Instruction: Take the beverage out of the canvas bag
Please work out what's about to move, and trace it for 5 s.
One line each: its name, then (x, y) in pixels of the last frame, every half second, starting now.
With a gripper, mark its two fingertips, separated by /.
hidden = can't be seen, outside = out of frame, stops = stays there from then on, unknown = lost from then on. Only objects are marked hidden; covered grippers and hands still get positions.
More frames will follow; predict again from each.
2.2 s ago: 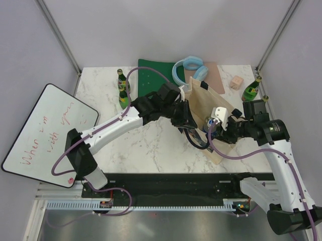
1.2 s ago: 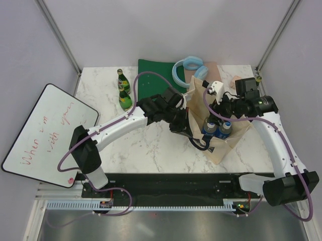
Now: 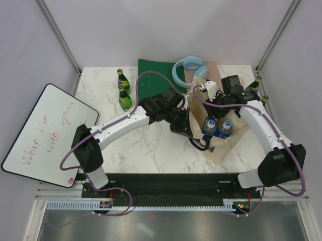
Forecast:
clear glass bottle: (209, 122) (209, 122) (208, 118) (207, 100) (211, 85) (227, 80) (247, 79) (257, 96) (256, 114) (255, 129) (256, 130)
robot's left gripper: (192, 137)/(192, 137) (192, 137)/(192, 137) (192, 136)/(192, 136) (191, 133)/(193, 133) (186, 128)/(196, 128) (178, 111)/(191, 112) (173, 97)/(187, 98) (176, 93)/(190, 95) (179, 93)/(193, 96) (180, 94)/(193, 97) (180, 95)/(193, 99)
robot's right gripper: (209, 118)/(216, 112) (212, 119)/(215, 116) (211, 117)/(214, 113) (209, 95)/(213, 91) (212, 79)/(217, 75) (230, 67)/(236, 64) (251, 66)/(258, 63) (263, 84)/(269, 83) (257, 105)/(263, 103) (255, 120)/(260, 119) (255, 122)/(260, 120)

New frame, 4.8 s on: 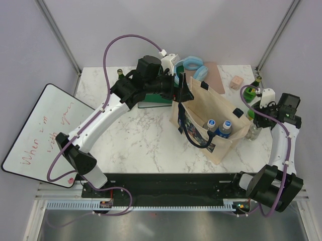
blue-label water bottle: (209, 131) (209, 131) (209, 131) (209, 131) hidden hidden hidden hidden (202, 113) (189, 94) (163, 89)
robot's left gripper: (180, 94)/(193, 98) (180, 96)/(193, 100) (185, 102)/(198, 108) (196, 106)/(208, 115) (203, 114)/(215, 124) (203, 119)/(216, 129) (205, 120)/(216, 128) (208, 121)/(212, 124) (201, 105)/(205, 108) (187, 82)/(192, 85) (150, 72)/(157, 74)
robot's right gripper: (255, 121)/(260, 120) (255, 121)/(260, 120) (255, 121)/(265, 119) (259, 105)/(269, 101) (247, 100)/(256, 97) (243, 100)/(251, 97) (241, 100)/(249, 97) (239, 100)/(247, 97) (233, 100)/(241, 96) (216, 104)/(222, 98) (211, 106)/(216, 99)

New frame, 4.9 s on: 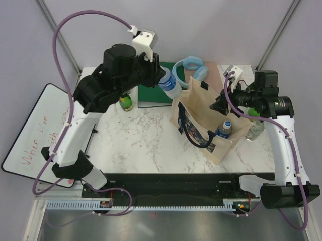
blue-label water bottle: (170, 83) (143, 109) (143, 108) (146, 110) stops
blue-label water bottle: (223, 132) (223, 132) (223, 132) (223, 132) (223, 132) (223, 132) (223, 131) (222, 131) (219, 115) (205, 89) (185, 95)
robot's left gripper: (158, 70)/(164, 72) (136, 95)/(141, 96) (134, 100)/(139, 101) (141, 99)/(146, 100) (137, 87)/(152, 90) (159, 95)/(171, 96) (165, 100)/(177, 101) (165, 103)/(177, 104) (164, 103)/(176, 103) (153, 95)/(166, 97) (134, 90)/(149, 92)
robot's right gripper: (210, 106)/(216, 100) (210, 109)/(216, 102) (208, 115)/(213, 108) (209, 116)/(214, 108) (213, 116)/(219, 106) (221, 122)/(227, 113) (223, 128)/(229, 120) (223, 129)/(227, 124) (223, 112)/(226, 107) (214, 78)/(219, 73) (190, 82)/(193, 76)

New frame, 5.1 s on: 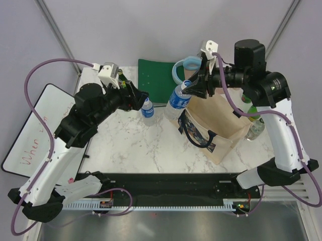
beige canvas bag: (210, 120) (210, 120) (210, 120) (210, 120) (210, 120) (210, 120) (210, 121) (213, 122) (218, 121) (223, 117) (224, 116)
blue-label water bottle: (178, 100) (166, 137) (161, 135) (155, 128) stops
robot's left gripper: (132, 91)/(148, 93) (121, 100)/(138, 101) (118, 107)/(134, 107) (118, 108)/(134, 108) (134, 107)/(149, 109) (176, 106)/(190, 111) (190, 115)/(204, 121) (194, 111)/(205, 121) (197, 116)/(207, 126) (187, 105)/(201, 115) (144, 83)/(162, 86)
robot's right gripper: (183, 89)/(185, 83) (164, 134)/(162, 128) (157, 133)/(157, 127) (151, 125)/(153, 117) (163, 108)/(169, 91) (214, 86)/(230, 75) (218, 96)/(221, 94) (217, 98)/(217, 98) (218, 101)/(218, 101) (217, 102)/(233, 94) (238, 86)/(259, 81)

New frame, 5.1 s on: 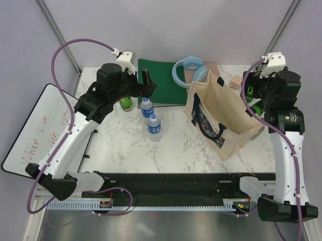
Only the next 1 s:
robot's left gripper: (138, 82)/(156, 85) (117, 85)/(136, 85) (114, 88)/(134, 89)
robot's right gripper: (244, 82)/(266, 80) (263, 74)/(287, 80) (268, 74)/(292, 81)

